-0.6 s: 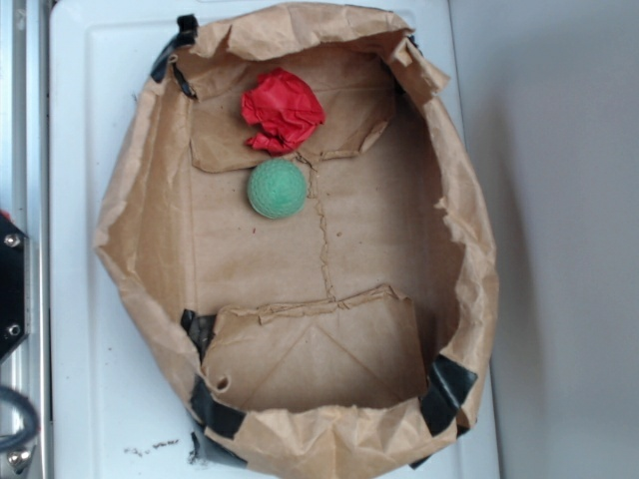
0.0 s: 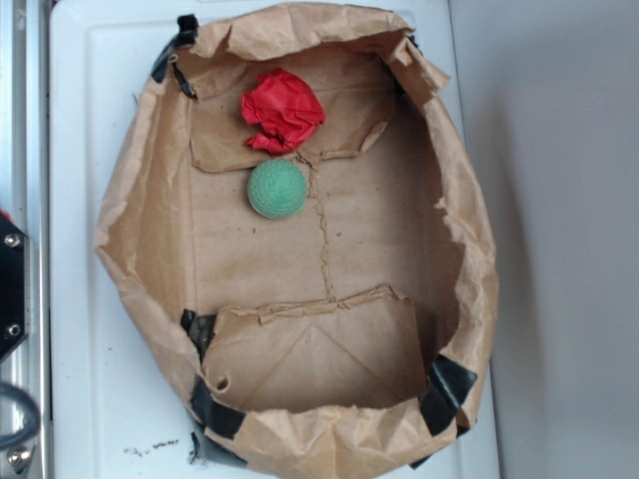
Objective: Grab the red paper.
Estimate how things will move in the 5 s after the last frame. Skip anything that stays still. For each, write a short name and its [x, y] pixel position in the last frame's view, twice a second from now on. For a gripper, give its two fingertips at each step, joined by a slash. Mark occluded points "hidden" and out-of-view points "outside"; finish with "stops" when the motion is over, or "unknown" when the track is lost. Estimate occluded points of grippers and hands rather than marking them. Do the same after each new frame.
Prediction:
black robot gripper: outside outside [133, 186]/[158, 269] [227, 150]/[247, 236] [264, 135]/[285, 221] [324, 103]/[351, 186] [312, 94]/[342, 171] [328, 94]/[356, 166] [353, 107]/[375, 173] [342, 104]/[368, 171] [288, 88]/[329, 163]

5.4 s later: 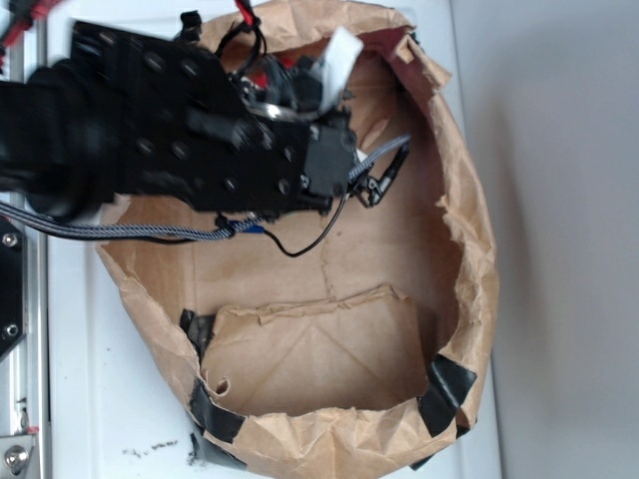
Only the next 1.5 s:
crumpled red paper: [285, 96] [313, 91] [316, 90] [318, 88]
black robot gripper: [285, 96]/[329, 166] [294, 105]/[336, 161] stops

